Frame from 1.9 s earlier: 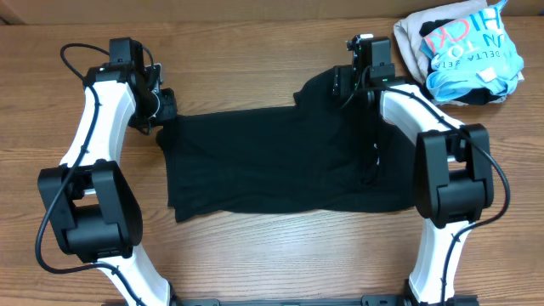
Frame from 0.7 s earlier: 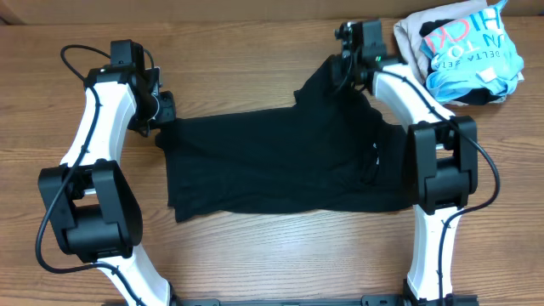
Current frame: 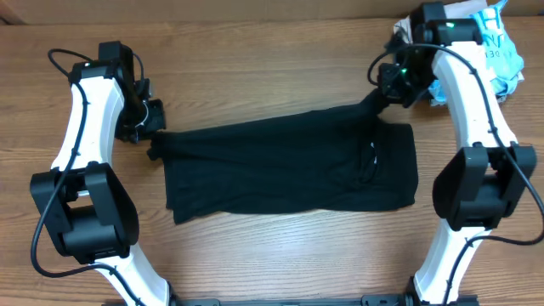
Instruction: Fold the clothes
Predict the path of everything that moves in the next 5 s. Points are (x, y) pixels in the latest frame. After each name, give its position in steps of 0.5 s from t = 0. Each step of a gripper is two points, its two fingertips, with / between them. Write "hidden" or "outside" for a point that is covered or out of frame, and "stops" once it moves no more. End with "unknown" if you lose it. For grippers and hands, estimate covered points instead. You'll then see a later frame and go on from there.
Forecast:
black t-shirt: (293, 165) (295, 173) (296, 177) (296, 177) (296, 177) (296, 177) (296, 177) (296, 177) (284, 176) (273, 175) (261, 174)
robot's left gripper: (156, 136)/(156, 136) (160, 159)/(160, 159) (158, 190)/(195, 184) (148, 157)/(188, 152) (140, 144)/(183, 139) (162, 173)/(199, 170) (164, 190)/(201, 184) (166, 186)/(189, 182) (169, 188)/(171, 187) (120, 151)/(122, 151) (197, 148)/(198, 148)
robot's right gripper: (380, 101)/(380, 101) (383, 134)/(383, 134) (386, 170)/(406, 175) (387, 159)/(412, 166) (382, 148)/(417, 151) (373, 149)/(407, 150) (370, 150)/(404, 151) (370, 150)/(404, 151) (370, 144)/(404, 145) (367, 142)/(400, 144) (365, 143)/(398, 145)

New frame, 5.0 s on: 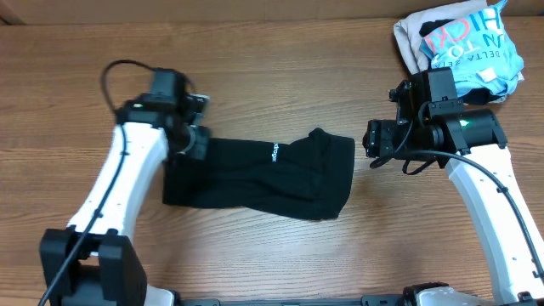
black t-shirt: (261, 174) (263, 174) (264, 174) (264, 174) (264, 174) (264, 174) (265, 175) (276, 174) (267, 172) (250, 172) (247, 176)
robot's left gripper: (197, 148)/(198, 148) (218, 148)/(246, 155) (216, 126)/(249, 134) (216, 143)/(235, 149) (211, 133)/(241, 141) (209, 133)/(239, 142) (188, 119)/(218, 126) (146, 97)/(180, 99) (137, 90)/(177, 93) (95, 76)/(145, 74) (104, 82)/(152, 79)
robot's right gripper: (365, 143)/(398, 145) (364, 142)/(399, 144) (354, 148)/(391, 152) (345, 158)/(381, 162) (332, 171)/(362, 174) (328, 167)/(349, 169) (351, 183)/(351, 183) (382, 158)/(383, 158) (308, 133)/(308, 133) (201, 160)/(206, 157) (218, 165)/(253, 155)

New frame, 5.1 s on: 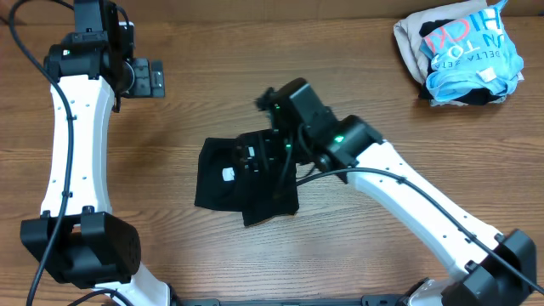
black t-shirt: (247, 177) (247, 177) (247, 177) (247, 177) (257, 172) (283, 160) (308, 148) (323, 140) (323, 140) (323, 140) (335, 120)
robot's left gripper: (110, 87)/(157, 84) (118, 94)/(163, 91) stops
robot's right gripper: (236, 157)/(273, 148) (246, 170)/(273, 163) (230, 186)/(257, 179) (249, 182)/(249, 182) (231, 172)/(250, 168) (240, 196)/(261, 192) (280, 166)/(305, 168) (314, 138)/(342, 133) (288, 157)/(317, 138) (296, 166)/(318, 151) (315, 156)/(316, 155)

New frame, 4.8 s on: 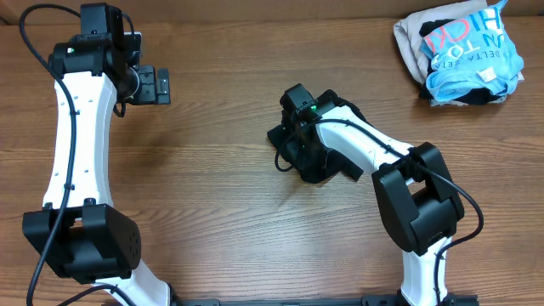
black t-shirt: (324, 139) (351, 91) (378, 44) (463, 26) (518, 25) (493, 38) (482, 40) (475, 40) stops
robot's right gripper: (311, 159)/(311, 158) (329, 112)/(329, 111) (394, 35)/(395, 35) outside outside (437, 32)/(472, 28) (449, 6)/(499, 3) outside (452, 36)/(489, 48) (463, 23)/(504, 37) outside

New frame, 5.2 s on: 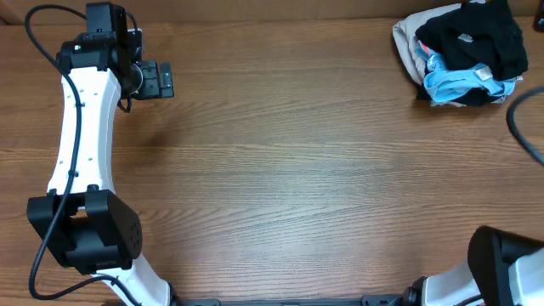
robot's left gripper: (124, 93)/(168, 87) (124, 93)/(168, 87) (124, 93)/(168, 87) (124, 93)/(168, 87) (124, 93)/(168, 87) (124, 93)/(168, 87) (124, 93)/(168, 87) (124, 93)/(168, 87) (98, 62)/(154, 58) (82, 113)/(146, 110) (124, 162)/(174, 160)
robot's right gripper: outside outside outside (442, 94)/(514, 81) (389, 164)/(440, 153) (385, 175)/(430, 169) stops

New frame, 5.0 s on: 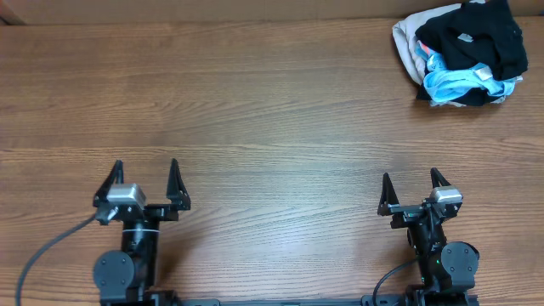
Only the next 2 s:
robot's left gripper: (122, 161)/(173, 159) (141, 181)/(185, 178) stops

